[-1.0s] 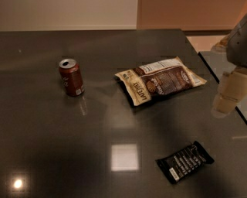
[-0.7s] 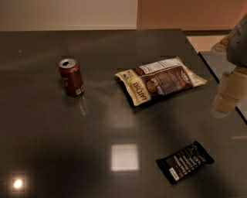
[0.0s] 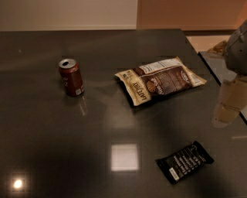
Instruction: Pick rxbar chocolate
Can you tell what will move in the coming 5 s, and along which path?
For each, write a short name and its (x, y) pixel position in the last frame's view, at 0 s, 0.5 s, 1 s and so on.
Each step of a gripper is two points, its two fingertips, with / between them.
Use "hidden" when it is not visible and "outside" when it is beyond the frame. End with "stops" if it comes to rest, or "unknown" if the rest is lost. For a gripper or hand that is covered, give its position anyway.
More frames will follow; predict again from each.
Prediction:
black rxbar chocolate bar: (185, 162) (185, 162) (185, 162) (185, 162) (185, 162) (185, 162) (186, 164) (188, 164) (191, 162) stops
robot gripper: (205, 55)/(217, 125) (189, 71)/(214, 145) (176, 91)/(213, 166) (172, 104)/(216, 178) (168, 118)/(219, 190) (167, 131)/(217, 195) (173, 146)/(203, 184) (177, 155)/(194, 176) (180, 152)/(195, 171) (185, 146)/(192, 154) (186, 133)/(192, 138)

